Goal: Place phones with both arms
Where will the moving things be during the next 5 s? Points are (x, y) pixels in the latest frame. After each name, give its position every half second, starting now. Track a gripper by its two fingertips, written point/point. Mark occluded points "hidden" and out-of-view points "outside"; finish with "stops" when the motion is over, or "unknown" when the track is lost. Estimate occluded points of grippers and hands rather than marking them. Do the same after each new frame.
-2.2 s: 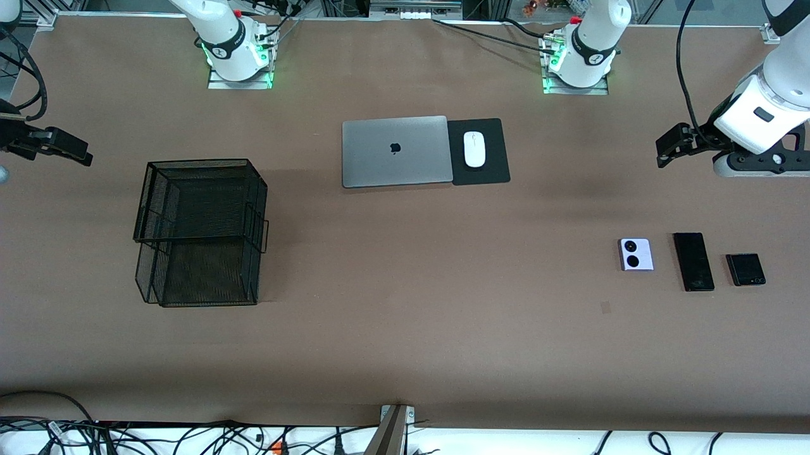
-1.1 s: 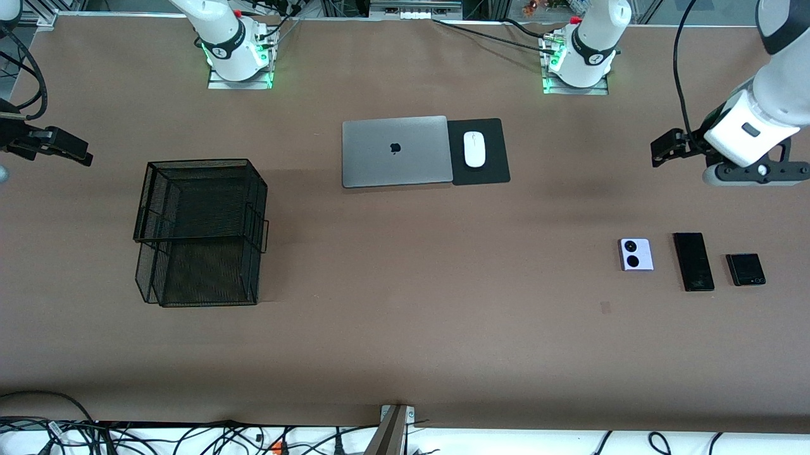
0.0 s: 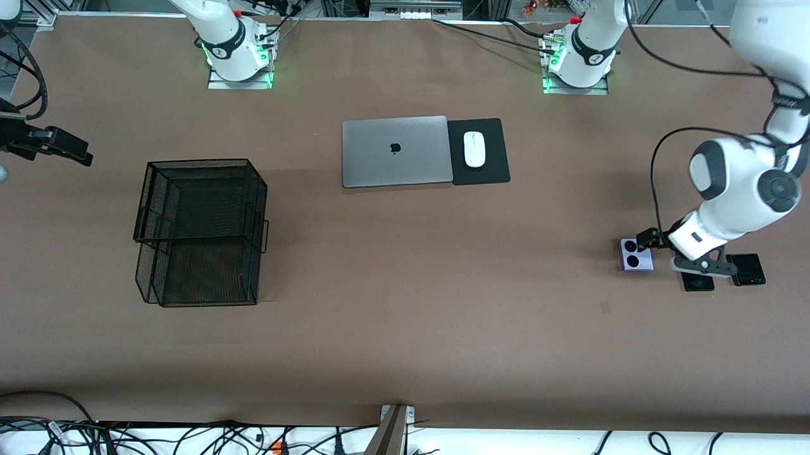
lavender folded flip phone: (635, 254) (635, 254) (635, 254) (635, 254) (639, 255) (650, 260) (590, 261) (494, 257) (442, 254) hidden (438, 254)
robot's left gripper: (639, 249)/(675, 254) (621, 257)/(654, 263) (621, 257)/(653, 262) (620, 257)/(653, 260) (624, 257)/(652, 259) (639, 260)/(668, 262) (581, 271)/(614, 274) (473, 260)/(503, 261) (424, 252)/(452, 253) (422, 255)/(450, 255) (427, 256)/(462, 255)
robot's right gripper: (37, 156)/(88, 162) (37, 156)/(88, 162) (37, 156)/(88, 162) (37, 156)/(88, 162) (37, 156)/(89, 162) (37, 156)/(89, 162) (37, 156)/(89, 162) (38, 160)/(89, 166) (50, 168)/(99, 173) (56, 170)/(105, 175) (74, 178)/(122, 181)

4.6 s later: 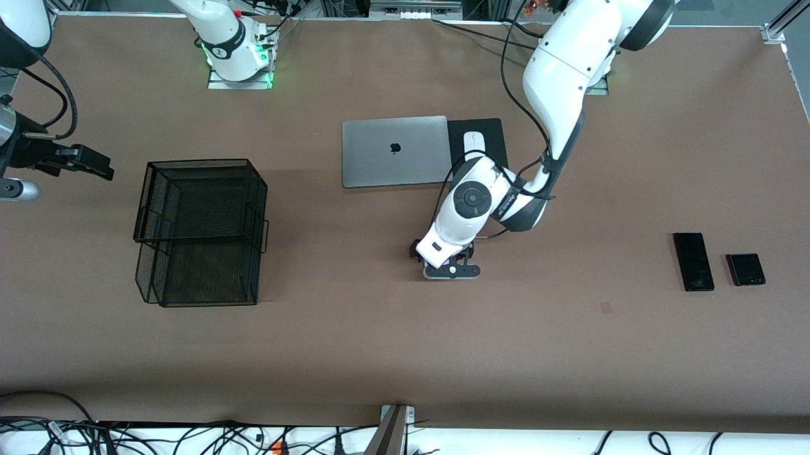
robot's left gripper: (420, 257)/(451, 257) (444, 253)/(481, 251) (549, 238)/(591, 238) (645, 176)/(695, 174) (649, 193)/(698, 192) (678, 168)/(728, 166) (678, 169)/(727, 167) (701, 179)/(749, 173) (721, 241)/(763, 238) (708, 251)/(746, 250) (678, 251)/(711, 252)
robot's right gripper: (60, 172)/(109, 176) (89, 184)/(137, 186) (196, 216)/(239, 220) (322, 225)/(359, 233) (395, 228)/(430, 234) (413, 229)/(446, 235) (418, 239)/(451, 242) (414, 252)/(446, 254) (420, 249)/(453, 250) (420, 252)/(450, 253) (417, 254)/(445, 254)

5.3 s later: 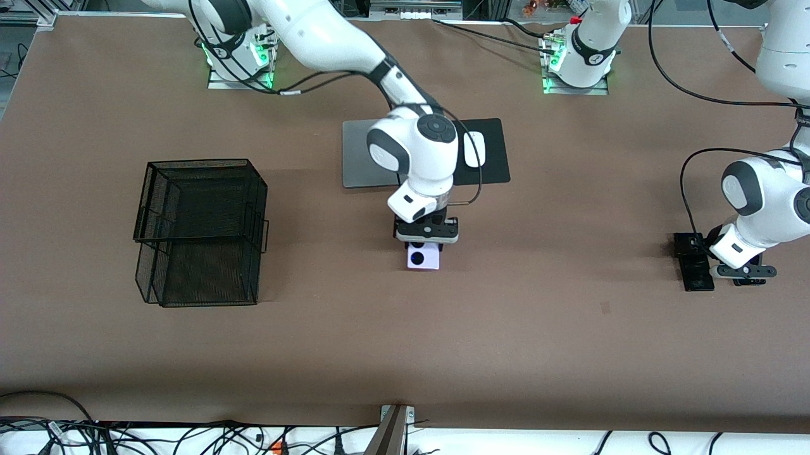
lavender folded flip phone: (424, 252) (352, 243) (244, 246) (196, 260) (177, 273) (193, 277) stops
long black smartphone: (692, 262) (692, 262) (692, 262) (697, 262) (691, 261) (540, 250) (445, 249) (431, 246) stops
robot's left gripper: (677, 254)/(711, 254) (677, 256)/(710, 256) (677, 260)/(705, 260) (679, 261)/(707, 262) (679, 257)/(712, 261) (520, 246)/(552, 246) (430, 246)/(458, 244) (416, 244)/(443, 242) (417, 246)/(449, 242) (467, 242)/(506, 239) (591, 245)/(635, 246)
robot's right gripper: (407, 248)/(438, 250) (336, 232)/(372, 234) (221, 236)/(259, 236) (161, 260)/(198, 258) (160, 268)/(192, 266) (177, 271)/(206, 270) (178, 270)/(211, 270) (177, 278)/(212, 277) (180, 280)/(216, 279) (208, 272)/(245, 276) (294, 254)/(330, 264)

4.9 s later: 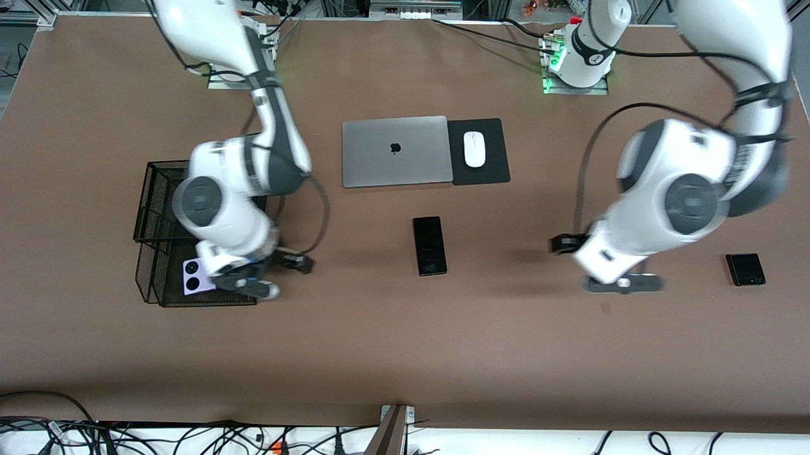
long black smartphone: (429, 245) (429, 245) (429, 245) (429, 245) (429, 245) (416, 246) (396, 246) (374, 246) (274, 237) (216, 221) (207, 198)
robot's left gripper: (556, 249)/(599, 248) (680, 233)/(728, 236) (721, 214)/(772, 215) (731, 219)/(779, 218) (728, 219)/(777, 219) (728, 219)/(776, 219) (727, 219)/(775, 219) (734, 223)/(784, 222) (777, 249)/outside (722, 264)/(754, 265) (724, 264)/(757, 266)
robot's right gripper: (266, 261)/(302, 271) (356, 238)/(390, 250) (400, 229)/(434, 238) (412, 233)/(445, 237) (413, 237)/(445, 240) (417, 237)/(443, 239) (415, 233)/(443, 236) (358, 231)/(390, 236) (254, 225)/(287, 230) (192, 203)/(224, 208) (188, 177)/(219, 182)

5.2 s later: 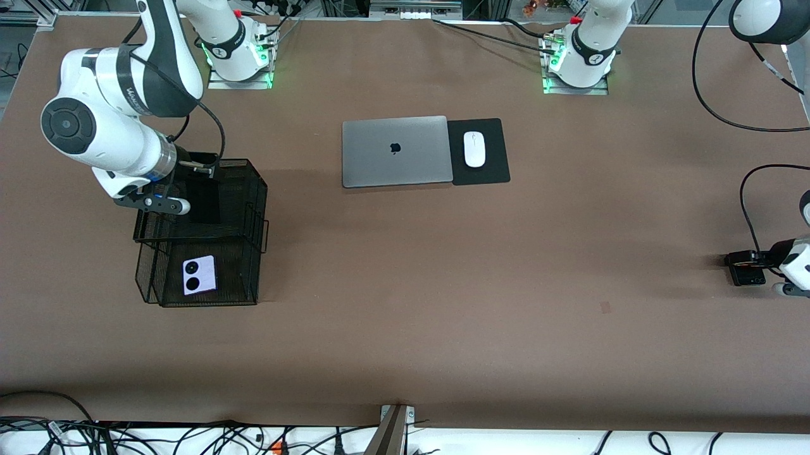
long black smartphone: (202, 188) (163, 181) (169, 182) (202, 195) (216, 201) stops
black folded flip phone: (745, 269) (745, 269) (745, 269) (756, 273) (730, 286) (609, 282) (523, 276) hidden (428, 263) stops
robot's left gripper: (728, 262)/(761, 264) (727, 260)/(759, 262) (729, 262)/(757, 264) (736, 266)/(764, 268) (745, 269)/(782, 275) (594, 270)/(628, 275) (443, 260)/(471, 262) (413, 254)/(441, 257) (423, 248)/(459, 248) (567, 225)/(616, 218) (628, 200)/(680, 196)
robot's right gripper: (185, 174)/(217, 179) (146, 164)/(181, 169) (149, 166)/(184, 170) (188, 184)/(219, 187) (199, 189)/(229, 192) (200, 192)/(234, 196) (193, 190)/(229, 194) (189, 197)/(228, 203) (224, 213)/(261, 222) (304, 224)/(337, 241) (382, 232)/(410, 252)

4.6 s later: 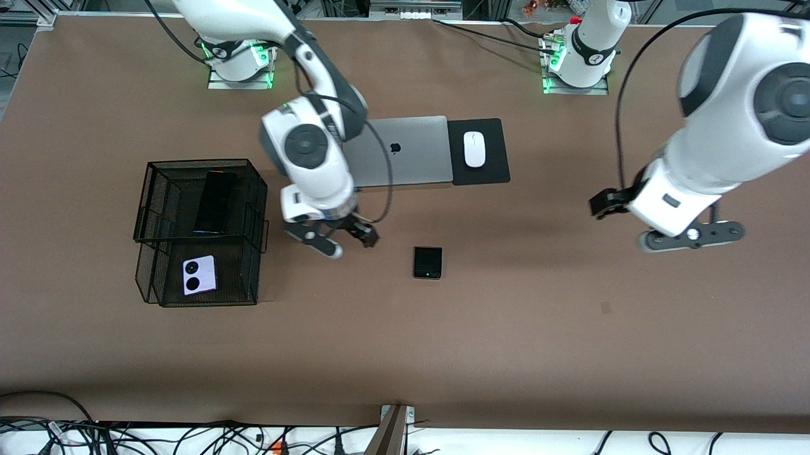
black folded flip phone: (428, 263) (428, 263) (428, 263) (428, 263) (428, 263) (430, 265) (425, 263) (415, 259) (388, 252) (284, 223) (192, 197)
robot's left gripper: (597, 214)/(647, 208) (633, 192)/(686, 188) (647, 175)/(698, 175) (678, 156)/(731, 160) (677, 159)/(729, 162) (680, 156)/(733, 158) stops
robot's right gripper: (332, 226)/(363, 245) (393, 233)/(419, 253) (411, 236)/(439, 251) (414, 247)/(445, 256) (411, 257)/(443, 264) (415, 258)/(443, 264) (417, 259)/(443, 264) (412, 251)/(440, 258) (372, 241)/(403, 249) (276, 218)/(310, 222) (156, 182)/(194, 183)

